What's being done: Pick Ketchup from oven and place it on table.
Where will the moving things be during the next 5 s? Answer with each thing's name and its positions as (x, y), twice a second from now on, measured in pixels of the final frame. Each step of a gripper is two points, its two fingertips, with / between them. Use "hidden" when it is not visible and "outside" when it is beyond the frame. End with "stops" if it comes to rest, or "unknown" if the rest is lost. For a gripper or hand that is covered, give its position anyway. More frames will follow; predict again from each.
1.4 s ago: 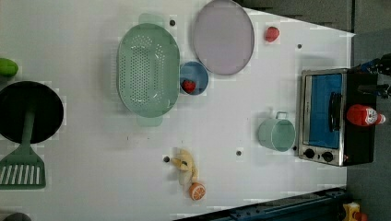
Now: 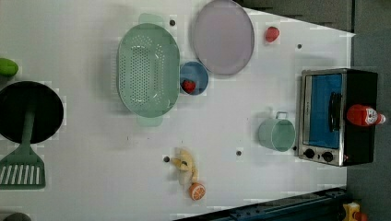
red ketchup bottle: (365, 115) (365, 115) (365, 116) (366, 117) (375, 114) (389, 106) hidden (300, 101) (274, 115) (260, 111) (256, 113)
black two-finger gripper: outside (379, 104)/(381, 131) (374, 105)/(376, 130) (371, 107)/(373, 129) (372, 107)/(374, 129) outside outside (293, 95)/(310, 114) (270, 107)/(282, 125) (255, 103)/(265, 121) (249, 112)/(261, 131)

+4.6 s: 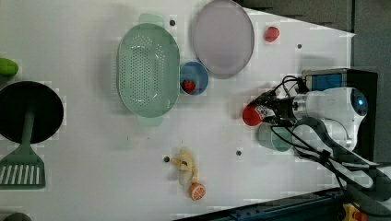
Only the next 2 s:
black two-finger gripper: (253, 103)/(263, 120) (249, 112)/(261, 131) outside outside outside

